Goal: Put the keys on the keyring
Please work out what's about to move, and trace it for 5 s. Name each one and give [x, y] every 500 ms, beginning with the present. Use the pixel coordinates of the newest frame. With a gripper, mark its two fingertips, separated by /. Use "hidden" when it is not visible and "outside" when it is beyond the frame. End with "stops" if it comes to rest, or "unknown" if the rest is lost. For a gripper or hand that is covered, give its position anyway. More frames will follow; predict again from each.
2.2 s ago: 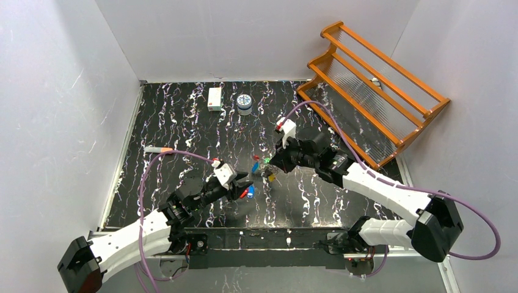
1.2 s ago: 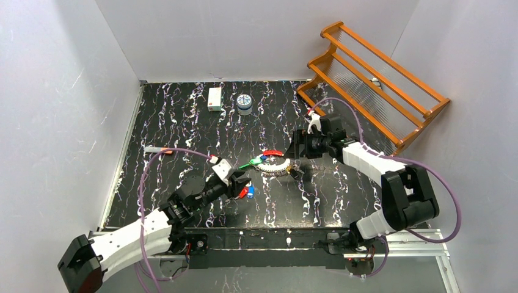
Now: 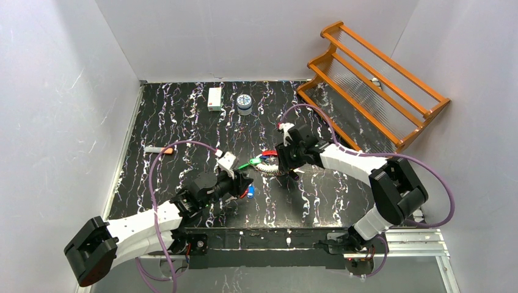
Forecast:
robot's right gripper: [279, 168]/[289, 164] [277, 170]/[286, 166] [278, 171]/[286, 167] [276, 161]/[285, 157] [277, 168]/[282, 166] [278, 171]/[281, 170] [280, 167]/[283, 166] [279, 170]/[282, 169] [279, 170]/[279, 170] [280, 166]/[280, 166] [278, 165]/[278, 165]

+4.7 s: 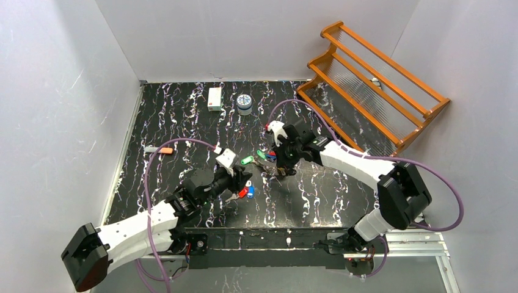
large metal keyring with red handle and tags: [270, 163] [274, 168] [277, 172] [276, 172] [271, 168] [269, 166] [268, 166] [268, 166] [270, 162] stops
robot's left gripper: [246, 168]/[252, 172] [255, 168]/[258, 174] [260, 170]/[263, 176] [254, 174]/[259, 177] [254, 175]/[259, 177] stops
robot's right gripper: [277, 165]/[277, 165] [279, 167]/[279, 167] [285, 170]/[285, 170] [281, 178]/[294, 176] [284, 170]/[289, 171] [278, 161]/[291, 160] [280, 178]/[281, 178] [282, 182]/[282, 182] [289, 164]/[290, 164] [282, 169]/[283, 169] [282, 172]/[282, 172]

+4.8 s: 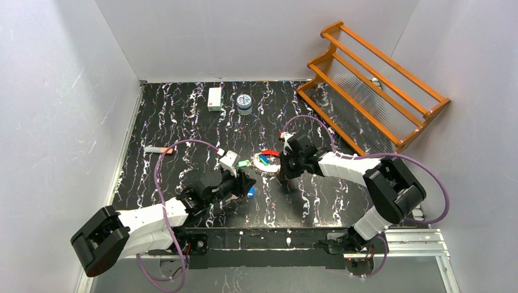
large metal keyring with red handle and tags: [270, 162] [269, 162] [269, 162] [270, 162] [270, 162] [270, 162] [270, 162] [270, 162] [271, 162] [278, 166] [277, 172]
robot's left gripper: [251, 177]/[256, 179] [251, 177]/[256, 179] [250, 177]/[255, 179] [250, 176]/[255, 179] [250, 177]/[255, 179] [250, 177]/[255, 180] [250, 177]/[255, 180] [250, 177]/[255, 179] [249, 176]/[254, 179] [254, 167]/[259, 171] [263, 162]/[267, 169]
robot's right gripper: [280, 177]/[280, 177] [283, 169]/[285, 169] [271, 168]/[278, 166] [273, 170]/[281, 168] [275, 165]/[282, 164] [280, 167]/[286, 167] [282, 170]/[285, 170] [283, 167]/[285, 167] [284, 167]/[284, 167] [281, 155]/[281, 155] [280, 158]/[280, 158]

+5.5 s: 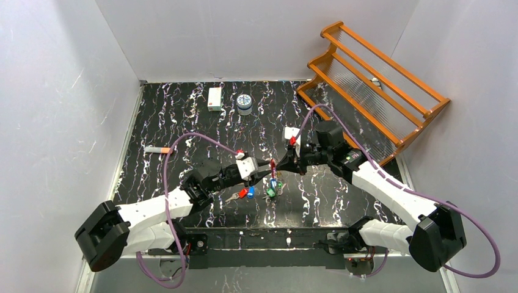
large metal keyring with red handle and tags: [274, 176] [273, 177] [272, 177] [273, 178] [271, 175] [263, 170] [248, 156] [234, 148] [224, 155] [222, 168] [224, 168]
robot's left gripper: [271, 164]/[273, 169] [274, 170]/[275, 174] [275, 172]/[276, 174] [276, 171]/[276, 172] [273, 169]/[273, 169] [264, 163]/[264, 163] [253, 154]/[253, 154] [228, 136]/[228, 136] [221, 149]/[221, 149] [221, 159]/[221, 159] [222, 159]/[222, 159]
robot's right gripper: [276, 167]/[276, 167] [274, 169]/[274, 169] [274, 170]/[274, 170] [274, 170]/[274, 170] [275, 170]/[280, 146] [277, 162]/[286, 138] [273, 158]/[286, 141] [270, 164]/[285, 160] [259, 177]/[267, 174] [248, 183]/[256, 180] [248, 184]/[252, 183]

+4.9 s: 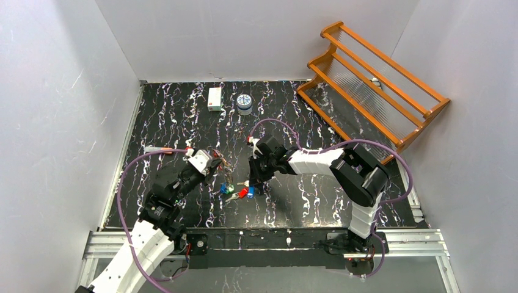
large metal keyring with red handle and tags: [224, 168] [225, 169] [225, 170] [247, 160] [259, 166] [262, 176] stops
key with blue tag: [249, 189] [249, 189] [258, 175] [276, 157] [280, 165] [276, 176] [272, 177] stops
robot's left gripper: [222, 159]/[222, 159] [223, 160]/[223, 160] [225, 161]/[225, 161] [245, 145]/[245, 145] [261, 163]/[261, 163] [266, 168]/[266, 168] stops
robot's right gripper: [249, 184]/[251, 183] [252, 184]/[252, 184] [259, 170]/[259, 170] [274, 147]/[274, 147] [281, 164]/[281, 164] [276, 173]/[276, 173] [273, 174]/[273, 174] [269, 170]/[269, 170] [271, 169]/[271, 169] [271, 170]/[271, 169] [272, 173]/[278, 154]

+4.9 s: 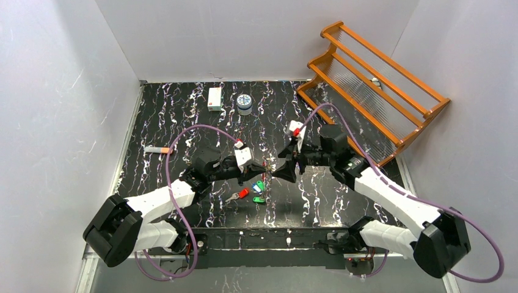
large metal keyring with red handle and tags: [265, 178] [266, 179] [267, 179] [266, 179] [266, 179] [267, 179] [270, 180] [275, 187] [275, 191] [273, 194] [273, 195]
key with blue tag: [271, 173] [270, 178] [271, 180] [270, 180] [270, 180] [271, 180] [275, 180] [284, 186] [287, 192] stops
robot's left gripper: [266, 170]/[266, 170] [267, 173]/[267, 173] [268, 174]/[268, 174] [268, 174]/[268, 174] [268, 175]/[268, 175] [268, 174]/[268, 175] [265, 167]/[266, 173] [266, 165]/[267, 170] [277, 183]/[277, 187] [285, 183]/[285, 186] [287, 186]/[287, 186]
robot's right gripper: [272, 173]/[278, 156] [273, 180]/[278, 158] [272, 176]/[272, 173] [270, 176]/[270, 169] [269, 175]/[269, 171] [269, 174]/[269, 174] [275, 173]/[275, 173] [284, 180]/[284, 180] [287, 185]/[287, 185] stops

